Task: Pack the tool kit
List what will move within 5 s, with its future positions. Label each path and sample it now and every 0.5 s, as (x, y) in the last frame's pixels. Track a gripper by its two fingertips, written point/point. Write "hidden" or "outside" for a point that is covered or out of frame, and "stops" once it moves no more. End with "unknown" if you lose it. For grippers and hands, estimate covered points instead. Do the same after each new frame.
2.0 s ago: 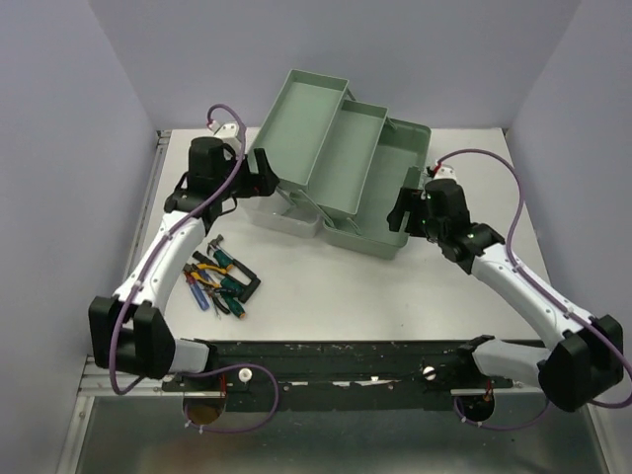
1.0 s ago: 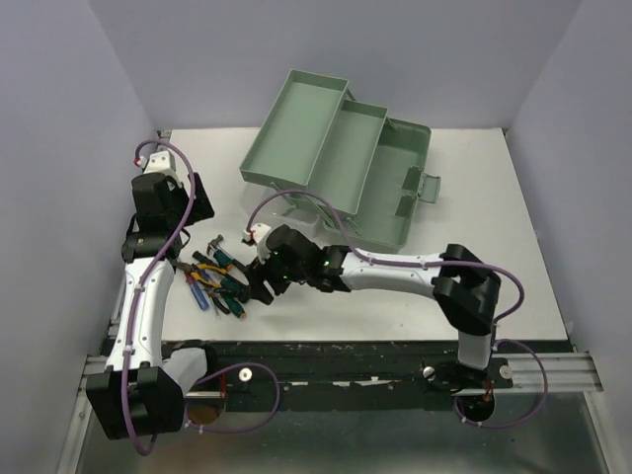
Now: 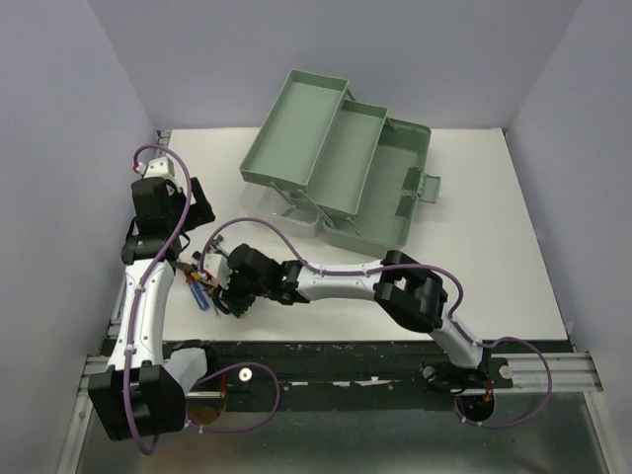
small black-handled pliers: (220, 299) (220, 299) (225, 298) (256, 280) (307, 226) (339, 170) (340, 174) (344, 181) stops
robot's left gripper: (176, 214)/(209, 204) (176, 214)/(209, 204) (175, 214)/(208, 204) (171, 214)/(204, 204) (161, 214)/(195, 202) (162, 214)/(196, 202) stops
robot's right gripper: (225, 303)/(229, 289) (228, 292)/(230, 285) (233, 289)/(233, 286) (247, 283)/(248, 280) (335, 218)/(338, 217) (358, 176)/(361, 176) (339, 175)/(355, 175) (320, 185)/(345, 173) (248, 283)/(256, 263) (242, 316)/(247, 294) (241, 312)/(249, 295)

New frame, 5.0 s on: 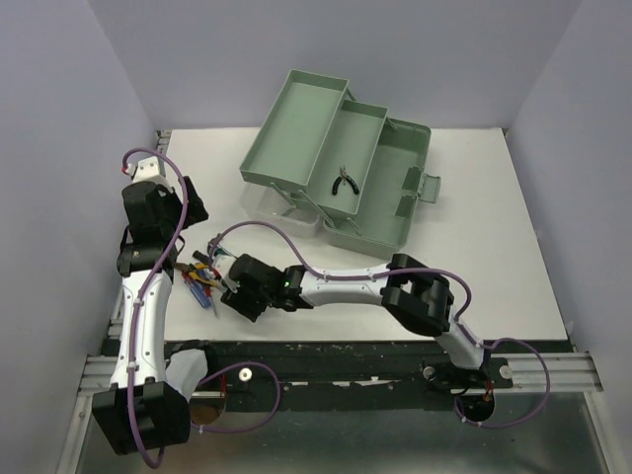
green cantilever toolbox: (338, 165) (338, 165) (338, 165) (338, 165) (350, 162) (371, 157) (371, 157) (371, 157) (371, 157) (366, 157) (359, 158)
small black-handled pliers: (345, 182) (345, 182) (345, 182) (345, 182) (359, 178) (383, 171) (383, 171) (383, 171) (383, 171) (377, 173) (368, 175)
long green screwdriver: hidden hidden hidden hidden hidden (357, 206) (398, 183) (440, 160) (433, 167) (422, 178) (413, 189)
blue-handled screwdriver: (195, 287) (189, 290) (187, 292) (184, 294) (183, 295) (183, 295) (183, 295) (183, 295) hidden hidden hidden
robot's left gripper: (166, 210)/(199, 199) (165, 210)/(199, 199) (165, 210)/(199, 199) (165, 210)/(199, 199) (165, 209)/(199, 199) (165, 209)/(199, 199) (186, 206)/(219, 198) (267, 209)/(295, 204) (288, 201)/(300, 200) (289, 196)/(289, 196) (265, 184)/(278, 183)
robot's right gripper: (241, 312)/(249, 295) (248, 317)/(255, 303) (246, 309)/(250, 301) (288, 305)/(288, 305) (358, 219)/(359, 219) (365, 228)/(367, 228) (387, 249)/(389, 248) (443, 189)/(446, 189) (434, 195)/(437, 196) (431, 204)/(434, 204) (414, 196)/(433, 198)

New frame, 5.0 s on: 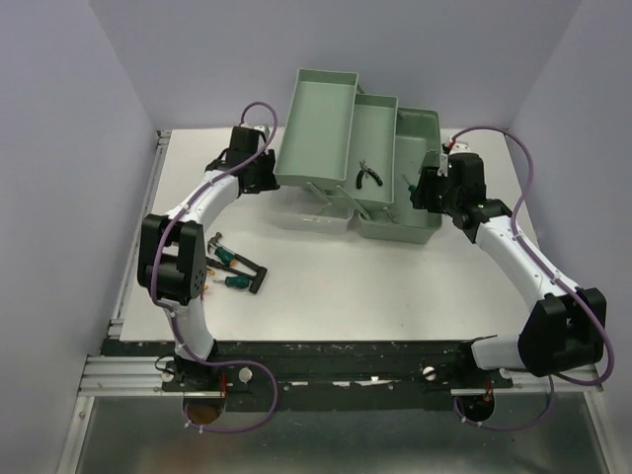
long green screwdriver: (413, 189) hidden (399, 210) (399, 210) (399, 210) (399, 210) (399, 210) (399, 210) hidden (399, 210) hidden
medium green screwdriver: (231, 281) (231, 281) (231, 281) (231, 281) (231, 281) (231, 283) (248, 287) (318, 236) hidden hidden hidden
robot's left gripper: (266, 185)/(278, 184) (207, 147)/(241, 144) (182, 203)/(217, 199) (192, 199)/(225, 194) stops
robot's right gripper: (414, 196)/(432, 198) (380, 207)/(405, 197) (262, 287)/(267, 266) (234, 290)/(236, 271) (240, 295)/(240, 281) (237, 294)/(238, 278) (252, 297)/(253, 286) (316, 253)/(323, 242) (401, 186)/(413, 185) (395, 204)/(417, 203) (357, 214)/(379, 201)

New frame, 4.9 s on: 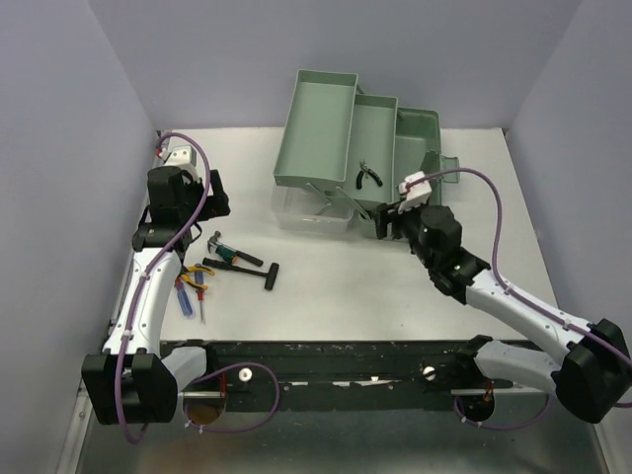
black mallet: (242, 271) (242, 271) (242, 271) (242, 271) (256, 268) (285, 241) (323, 141) (318, 121) (324, 141) stops
robot's right gripper: (376, 208)/(401, 199) (268, 247)/(275, 230) (262, 278)/(265, 264) (253, 283)/(256, 271) (270, 284)/(270, 284) (316, 259)/(316, 259) (331, 143)/(331, 143) (327, 143)/(327, 143) (309, 155)/(337, 148) (280, 205)/(294, 180) (262, 268)/(270, 249)

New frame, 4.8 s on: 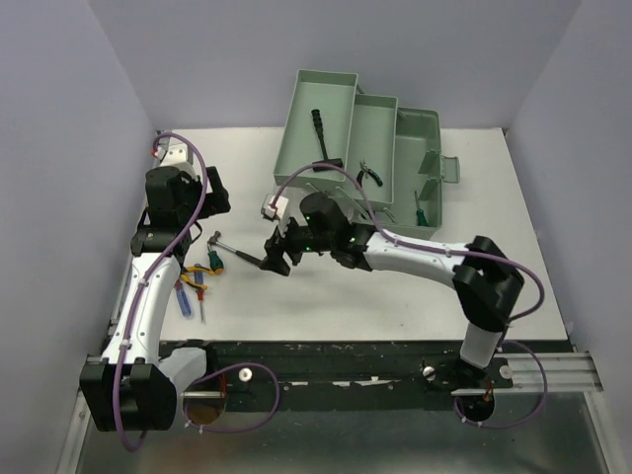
small claw hammer: (234, 251) (234, 251) (234, 250) (261, 255) (274, 257) (275, 258) (275, 258) (275, 258) (285, 263) (296, 247) (307, 177)
stubby green screwdriver: (214, 258) (214, 258) (214, 258) (231, 268) (241, 283) stops
robot's right gripper: (261, 264)/(269, 243) (255, 266)/(263, 249) (252, 263)/(256, 254) (277, 266)/(277, 266) (310, 264)/(310, 264) (275, 253)/(279, 247) (269, 261)/(273, 253) (272, 261)/(274, 256) (284, 264)/(284, 264) (296, 257)/(296, 257) (307, 192)/(307, 192)

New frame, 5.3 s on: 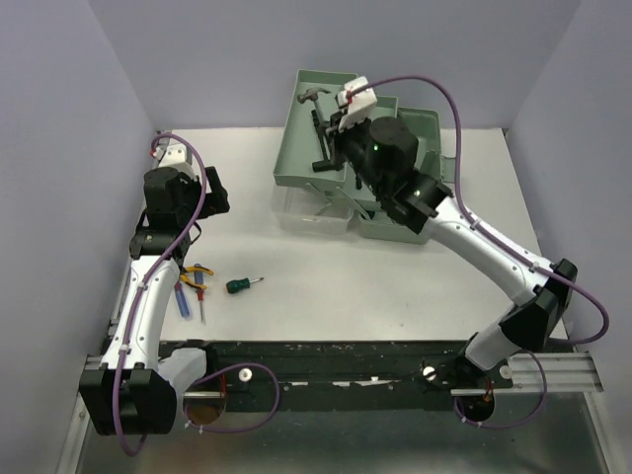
small claw hammer: (319, 116) (306, 121) (305, 137) (307, 148) hidden (307, 148) stops
stubby green screwdriver: (243, 284) (243, 284) (243, 284) (243, 284) (243, 284) (243, 284) (243, 284) hidden (255, 287) (317, 202) (423, 148)
robot's right gripper: (323, 125)/(323, 125) (307, 126)/(307, 126) (311, 132)/(311, 132) (304, 136)/(322, 130) (260, 198)/(270, 175) (254, 289)/(256, 268) (239, 291)/(240, 270) (236, 296)/(236, 280) (252, 286)/(252, 286) (319, 161)/(320, 160) (421, 173)/(423, 173)

